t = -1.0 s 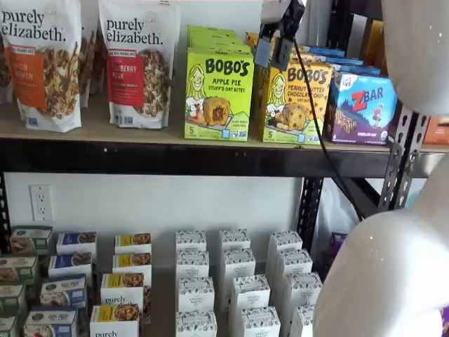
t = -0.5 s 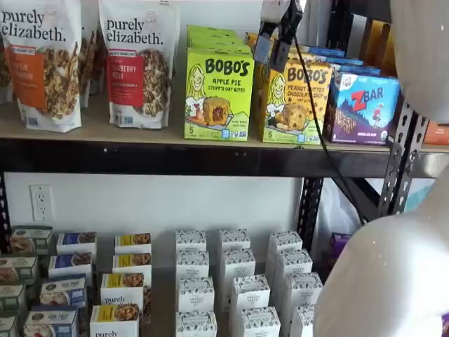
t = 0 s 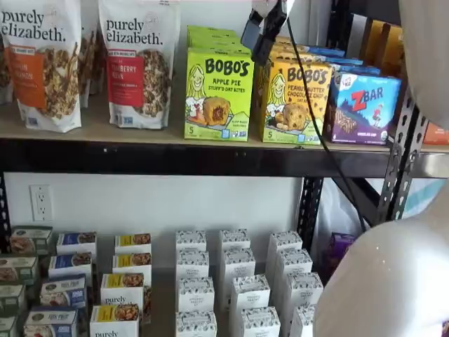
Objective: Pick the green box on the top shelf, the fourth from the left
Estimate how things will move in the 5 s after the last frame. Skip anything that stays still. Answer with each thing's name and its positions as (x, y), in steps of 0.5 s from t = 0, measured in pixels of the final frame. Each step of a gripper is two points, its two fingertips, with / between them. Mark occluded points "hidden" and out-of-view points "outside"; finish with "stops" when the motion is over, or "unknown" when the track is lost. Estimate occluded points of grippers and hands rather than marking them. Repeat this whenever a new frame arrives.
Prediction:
robot gripper: (258, 63)/(247, 46) (246, 58)/(238, 39) (244, 64)/(235, 45) (245, 73)/(235, 53) (244, 79)/(235, 58) (242, 83)/(234, 63) (239, 85)/(234, 66) (238, 86)/(234, 70) (238, 86)/(234, 71) (238, 84)/(235, 69) (239, 79)/(237, 64)

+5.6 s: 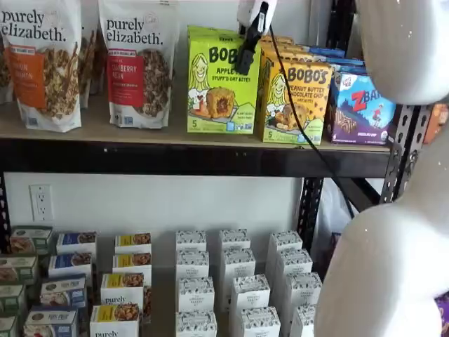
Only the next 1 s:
green Bobo's apple pie box: (223, 86) (241, 91) (260, 101)
robot gripper: (241, 73)/(239, 58) (260, 77)/(256, 62) (280, 87)/(274, 72)

